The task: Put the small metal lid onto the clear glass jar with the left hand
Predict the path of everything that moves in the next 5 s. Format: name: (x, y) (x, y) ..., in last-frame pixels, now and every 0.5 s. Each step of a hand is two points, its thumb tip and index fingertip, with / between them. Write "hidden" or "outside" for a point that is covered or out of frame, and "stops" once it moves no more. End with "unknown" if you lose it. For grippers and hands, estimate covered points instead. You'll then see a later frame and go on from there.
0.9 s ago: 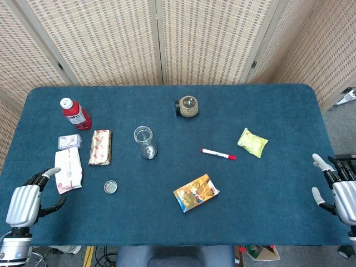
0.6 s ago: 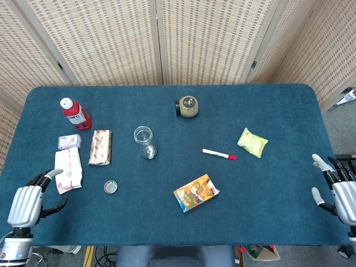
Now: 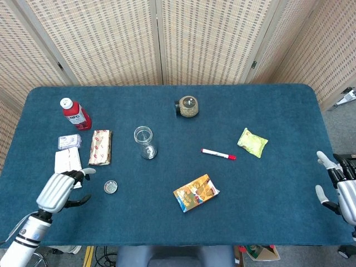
small metal lid: (111, 187) (111, 187) (111, 187) (111, 187) (111, 187) (111, 187) (111, 185) (112, 173) (122, 149) (132, 137) (141, 133)
left robot hand: (90, 196)/(95, 171) (105, 192)/(110, 179) (113, 192)/(117, 180) (113, 190)/(116, 181) (113, 189)/(113, 183) (112, 189)/(112, 183) (111, 186)/(111, 183) (112, 174)/(112, 170) (121, 149)/(121, 145) (132, 137)/(132, 133) (141, 133)/(142, 129)

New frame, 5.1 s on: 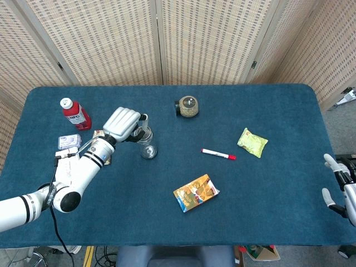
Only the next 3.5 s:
left robot hand: (143, 133)/(144, 129) (140, 131)/(141, 127) (141, 133)/(141, 130) (140, 133)/(140, 130) (140, 133)/(146, 121) (134, 136)/(140, 123) (109, 148)/(114, 132) (88, 162)/(90, 144)

